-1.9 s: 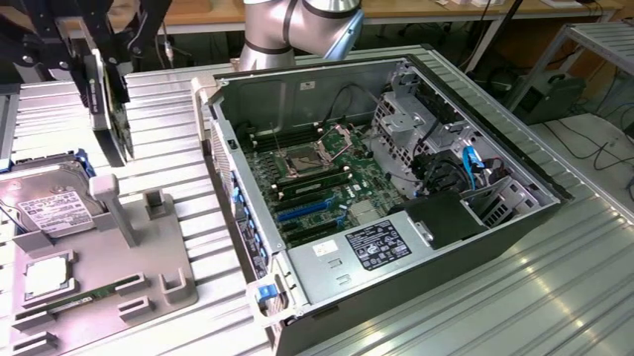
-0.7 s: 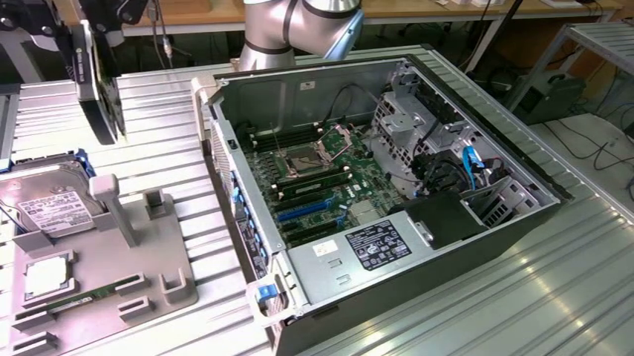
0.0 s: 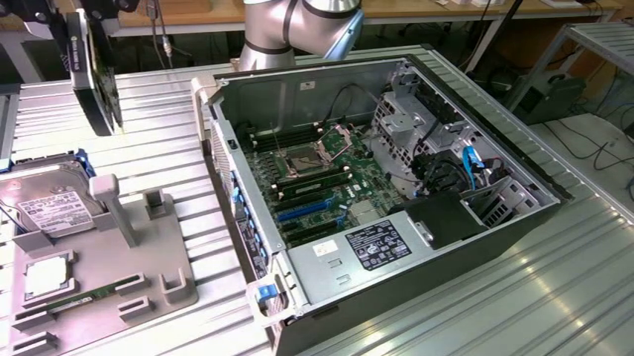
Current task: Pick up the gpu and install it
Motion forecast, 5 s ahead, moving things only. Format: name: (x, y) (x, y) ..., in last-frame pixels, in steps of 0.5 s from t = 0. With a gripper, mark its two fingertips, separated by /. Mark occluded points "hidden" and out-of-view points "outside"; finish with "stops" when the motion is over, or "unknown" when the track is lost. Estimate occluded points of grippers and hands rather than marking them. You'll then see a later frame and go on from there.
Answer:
graphics card with black fan: (93, 70) (89, 60) (85, 50) (88, 46) (101, 45) (127, 48) (144, 48) (160, 47) (175, 47) (190, 46) (204, 45)
gripper: (105, 56)/(79, 59) (102, 47)/(75, 49) (99, 38)/(71, 40) (98, 36)/(70, 39) (123, 35)/(97, 37) (141, 41)/(116, 43) (152, 45)/(127, 48) (167, 45)/(143, 47) (186, 44)/(163, 46) (199, 43)/(176, 45) (211, 42)/(189, 44)

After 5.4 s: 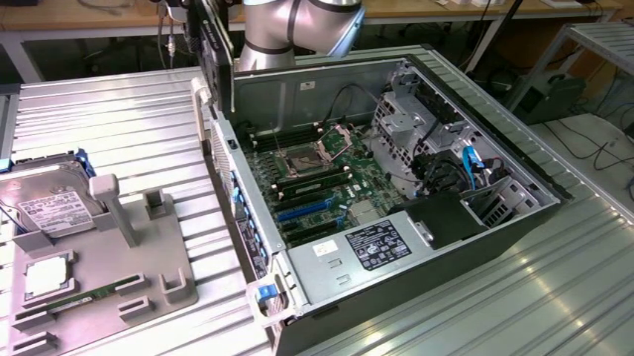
graphics card with black fan: (215, 44) (226, 43) (237, 43) (248, 42) (260, 41) (271, 40) (283, 39) (296, 39) (307, 38) (317, 37) (327, 36)
gripper: (219, 41)/(198, 43) (230, 40)/(209, 42) (242, 39)/(221, 41) (253, 38)/(233, 40) (262, 38)/(243, 40) (273, 37)/(254, 39) (286, 36)/(268, 38) (300, 35)/(282, 37) (310, 34)/(293, 36) (319, 34)/(302, 35) (333, 33)/(317, 34)

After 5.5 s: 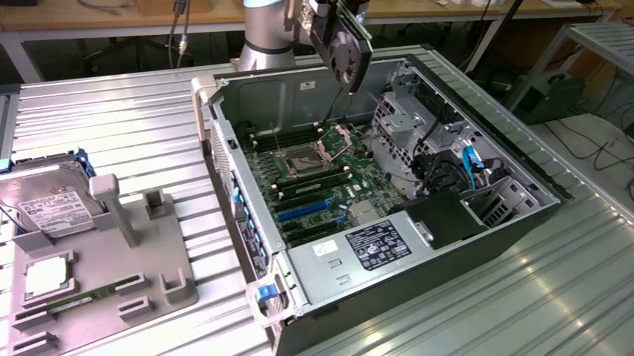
graphics card with black fan: (338, 35) (346, 34) (355, 34) (363, 34) (372, 34) (380, 33) (388, 33) (396, 33) stops
gripper: (341, 32)/(325, 34) (348, 32)/(332, 33) (358, 31)/(343, 32) (367, 30)/(352, 32) (375, 30)/(360, 32) (383, 31)/(369, 33) (390, 31)/(376, 32) (402, 30)/(389, 31) stops

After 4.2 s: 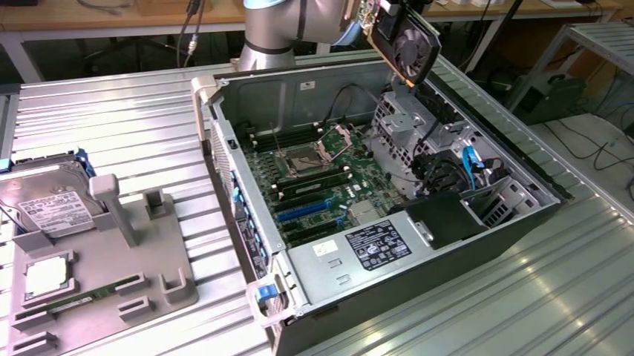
graphics card with black fan: (398, 33) (398, 33) (397, 33) (395, 34) (392, 35) (389, 36) (386, 37) (383, 37) (381, 37) stops
gripper: (403, 30)/(389, 31) (403, 30)/(389, 31) (402, 30)/(389, 32) (400, 36)/(387, 38) (398, 38)/(386, 41) (396, 39)/(385, 42) (395, 39)/(385, 43) (393, 39)/(385, 44) stops

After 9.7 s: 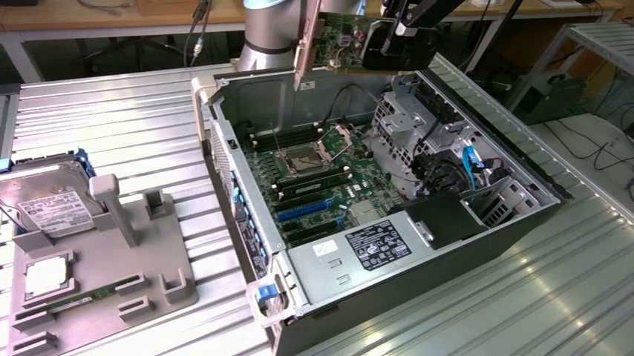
graphics card with black fan: (369, 44) (368, 48) (368, 52) (368, 56) (368, 57) (368, 59) stops
gripper: (383, 41)/(390, 50) (382, 46)/(389, 54) (382, 50)/(389, 59) (382, 52)/(390, 61) stops

